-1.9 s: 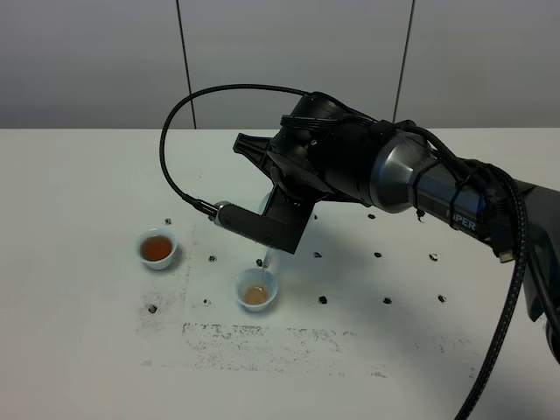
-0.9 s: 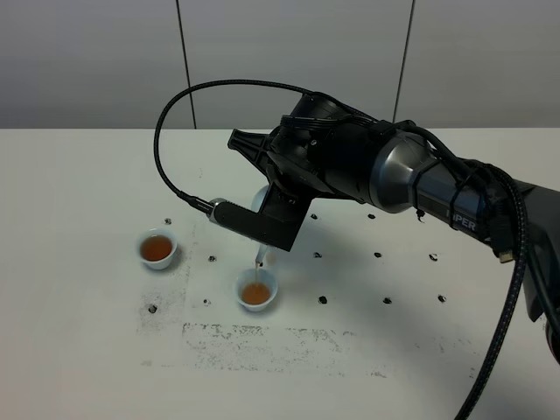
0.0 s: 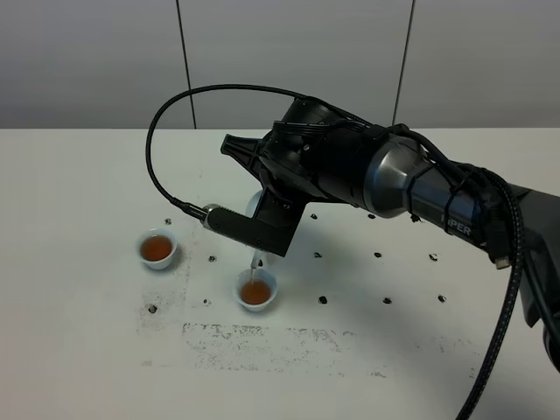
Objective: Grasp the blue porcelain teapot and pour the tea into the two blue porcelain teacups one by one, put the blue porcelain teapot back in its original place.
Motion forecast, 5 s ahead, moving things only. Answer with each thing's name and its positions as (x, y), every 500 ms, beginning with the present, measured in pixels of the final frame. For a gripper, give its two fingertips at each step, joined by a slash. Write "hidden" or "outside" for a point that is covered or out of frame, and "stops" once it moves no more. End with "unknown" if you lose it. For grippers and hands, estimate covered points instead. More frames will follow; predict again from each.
pale blue porcelain teapot: (274, 212) (274, 212) (276, 213) (289, 225) (290, 228) (292, 231) (301, 223) (339, 189) (385, 198) (423, 207) (457, 214)
black robot gripper: (297, 187)/(290, 179) (298, 188)/(290, 180) (304, 195)/(296, 187) (319, 213)/(312, 204) (321, 219)/(316, 210) (324, 225)/(320, 216) (334, 222)/(332, 213) (373, 199)/(372, 189) (417, 215)/(419, 206) (453, 229)/(456, 220) (484, 238)/(488, 229)

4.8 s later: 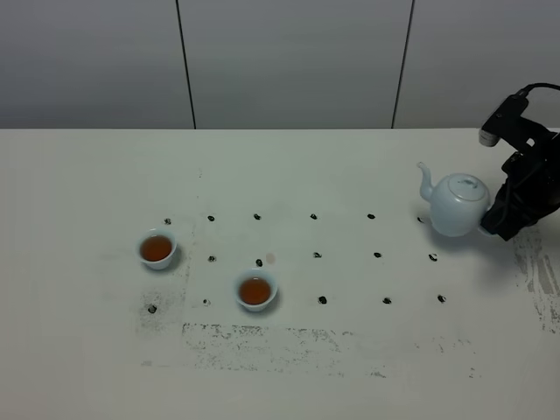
pale blue porcelain teapot: (458, 205) (454, 228) (447, 235) (447, 236) (448, 236) (442, 233) stops
black robot gripper: (487, 228)/(491, 220) (479, 251)/(484, 243) (473, 258)/(478, 249) (473, 258)/(478, 249) (473, 258)/(478, 249) (466, 258)/(471, 249) (465, 258)/(470, 249) (470, 254)/(475, 246) (466, 254)/(474, 242) (461, 259)/(474, 240) outside

